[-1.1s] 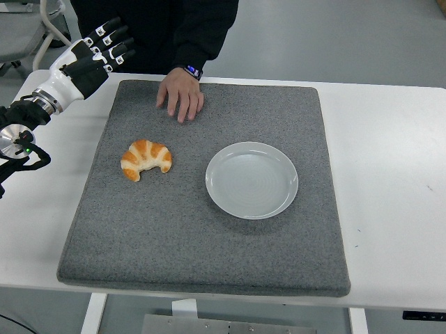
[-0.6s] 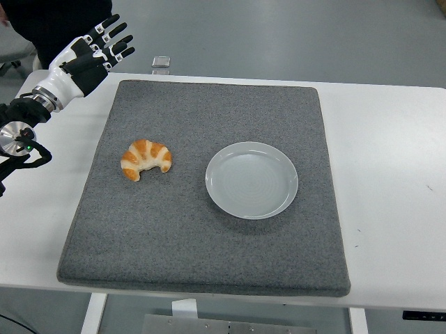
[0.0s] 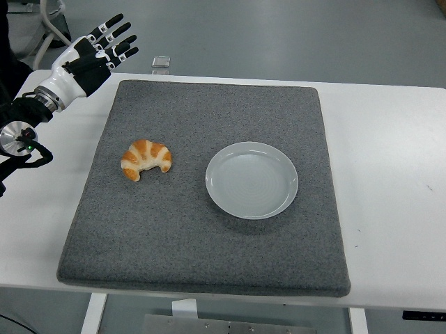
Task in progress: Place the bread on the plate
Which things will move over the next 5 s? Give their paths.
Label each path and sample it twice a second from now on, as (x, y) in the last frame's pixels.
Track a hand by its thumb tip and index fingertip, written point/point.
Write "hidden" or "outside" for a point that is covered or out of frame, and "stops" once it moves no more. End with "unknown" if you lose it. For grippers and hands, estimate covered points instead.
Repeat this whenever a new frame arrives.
croissant: (146, 159) (146, 159) (146, 159) (146, 159) (146, 159) (146, 159) (146, 159) (139, 140) (125, 120) (103, 54) (177, 9)
black and white robot hand: (130, 46)/(123, 15) (143, 27)/(131, 0) (146, 46)/(146, 12) (130, 111)/(162, 60) (131, 136)/(160, 88) (140, 160)/(162, 117) (150, 171)/(166, 140) (148, 150)/(160, 128) (134, 129)/(146, 106) (114, 64)/(125, 42) (187, 17)/(203, 7)

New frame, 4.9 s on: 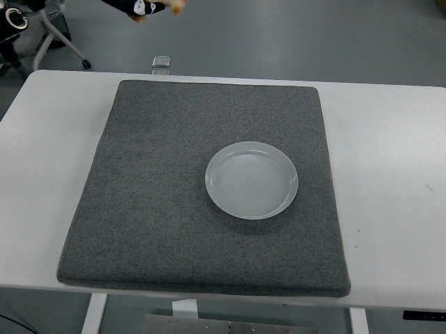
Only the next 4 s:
croissant: (155, 0) (261, 41) (244, 133) (248, 164) (247, 170) stops
black and white robot hand: (165, 6)/(180, 0) (266, 58)/(290, 32) (248, 146)/(270, 127) (253, 176)/(273, 157) (251, 182)/(271, 163) (252, 185)/(271, 167) (253, 185)/(275, 158) (252, 167)/(274, 114) (241, 62)/(238, 3)

